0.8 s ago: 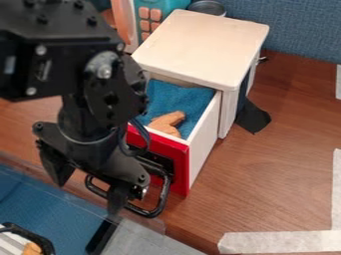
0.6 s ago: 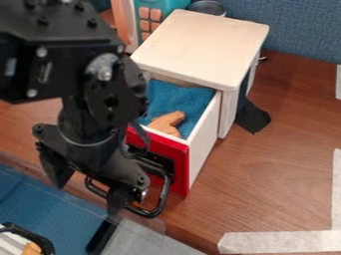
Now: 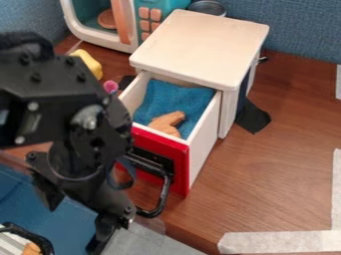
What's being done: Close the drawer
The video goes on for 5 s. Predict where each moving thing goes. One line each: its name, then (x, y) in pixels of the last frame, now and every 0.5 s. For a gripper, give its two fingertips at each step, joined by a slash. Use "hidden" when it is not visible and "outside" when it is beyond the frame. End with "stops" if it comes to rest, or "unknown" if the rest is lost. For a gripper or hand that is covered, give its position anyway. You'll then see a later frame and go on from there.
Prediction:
red-front drawer with black handle: (163, 129) (163, 129) (163, 129) (164, 128) (168, 123) (172, 117) (177, 108) (183, 98) (189, 88) (193, 80) (193, 80)
black robot gripper: (52, 211)/(101, 240) (58, 221)/(100, 250) (61, 224)/(100, 253) (71, 219)/(111, 245) (86, 205)/(127, 228) (92, 204)/(132, 226) (97, 191)/(135, 211) (103, 176)/(141, 195) (110, 162)/(148, 179) (113, 151)/(151, 166) (111, 151)/(150, 165)

